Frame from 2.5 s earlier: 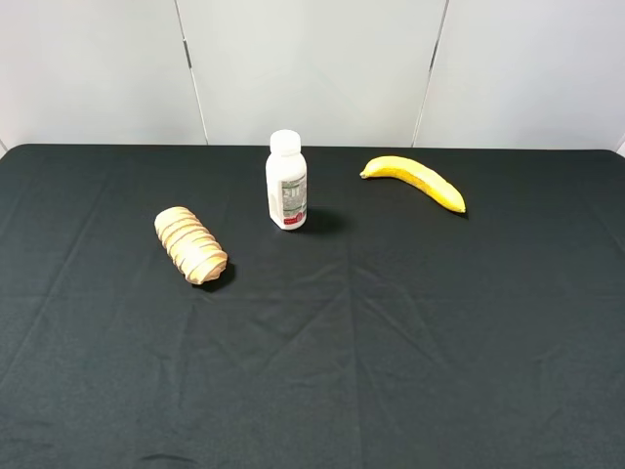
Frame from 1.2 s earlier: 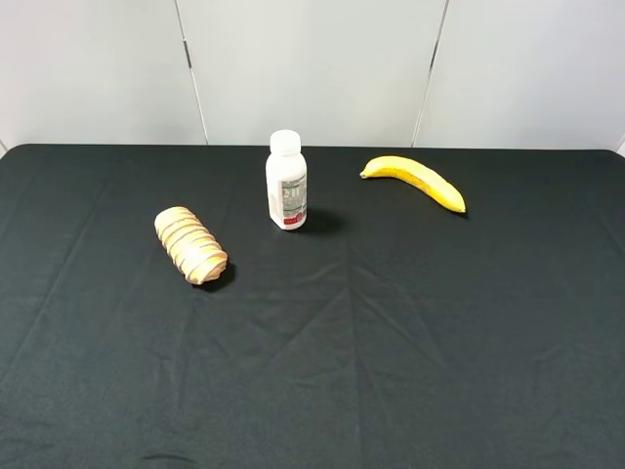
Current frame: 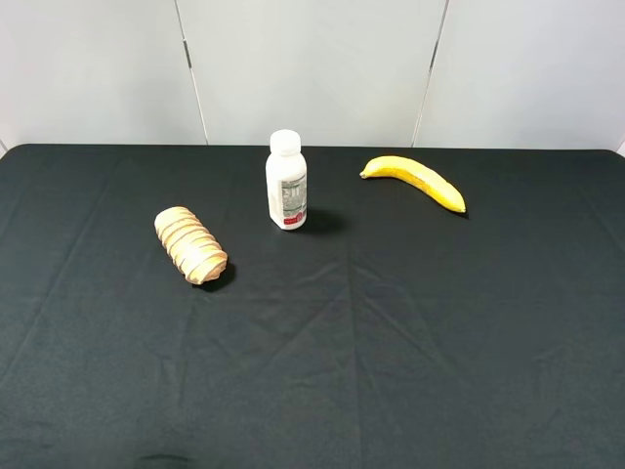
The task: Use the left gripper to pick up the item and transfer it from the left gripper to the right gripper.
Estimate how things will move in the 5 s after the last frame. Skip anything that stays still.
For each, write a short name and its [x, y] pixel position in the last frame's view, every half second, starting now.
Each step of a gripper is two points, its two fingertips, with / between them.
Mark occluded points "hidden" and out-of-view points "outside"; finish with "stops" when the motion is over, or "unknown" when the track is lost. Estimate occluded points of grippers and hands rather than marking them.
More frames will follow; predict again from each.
spiral bread roll: [190, 245] [190, 245] [190, 245] [190, 245] [190, 245] [191, 245] [194, 244] [192, 242] [160, 209] [146, 163] [190, 177]
left gripper: outside [0, 254]/[65, 219] [66, 269]/[154, 239] [131, 273]/[212, 242] [156, 277]/[229, 244] [176, 279]/[234, 249] [193, 277]/[227, 257] [195, 275]/[218, 261] [158, 244]/[180, 232] [129, 201]/[156, 197] [158, 210]/[173, 216]

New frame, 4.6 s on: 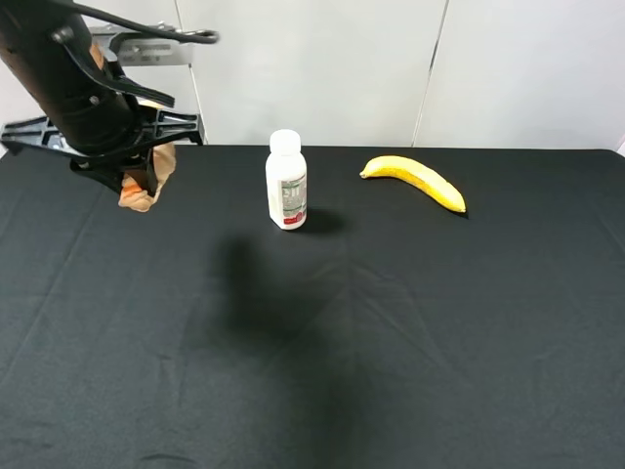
spiral bread roll: [146, 154] [196, 179] [238, 191] [300, 222] [328, 250] [343, 250] [345, 247] [346, 246] [350, 243] [353, 240] [356, 237]
left gripper: [125, 192]/[153, 191] [163, 211]/[176, 218] [193, 221]/[199, 231] [237, 247]/[242, 257] [265, 266]/[268, 277] [282, 265]/[284, 276] [284, 263]/[286, 274] [286, 261]/[288, 272] [290, 258]/[292, 269] [295, 256]/[297, 266] [299, 253]/[301, 264]
right gripper: outside outside outside outside outside [496, 244]/[553, 273] [430, 239]/[475, 259] [392, 240]/[436, 258] [379, 222]/[423, 244] [371, 210]/[410, 231] [382, 216]/[399, 225]

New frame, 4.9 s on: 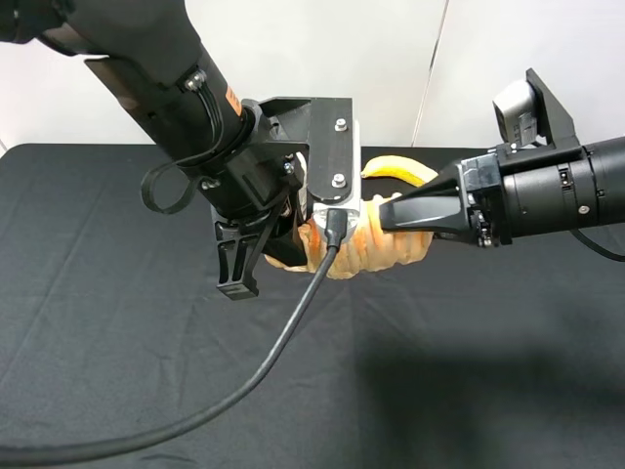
left gripper: [298, 254]/[300, 265] [302, 251]/[304, 262] [302, 247]/[299, 258] [295, 250]/[279, 243] [248, 249]/[223, 223] [160, 216]/[112, 189] outside outside outside outside outside

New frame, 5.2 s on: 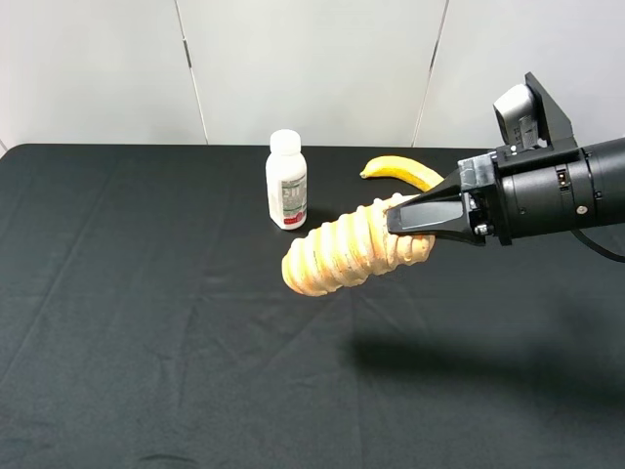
spiral bread roll: [356, 247] [357, 247] [361, 248] [380, 273] [398, 262] [409, 253] [416, 258] [419, 261] [436, 276] [446, 285] [446, 285]
right gripper: [388, 221]/[395, 225] [388, 221]/[395, 225] [391, 222]/[399, 226] [404, 243]/[412, 248] [415, 226]/[424, 232] [411, 209]/[439, 223] [401, 204]/[455, 230] [398, 205]/[463, 235] [423, 187]/[492, 209] [466, 141]/[544, 157] outside

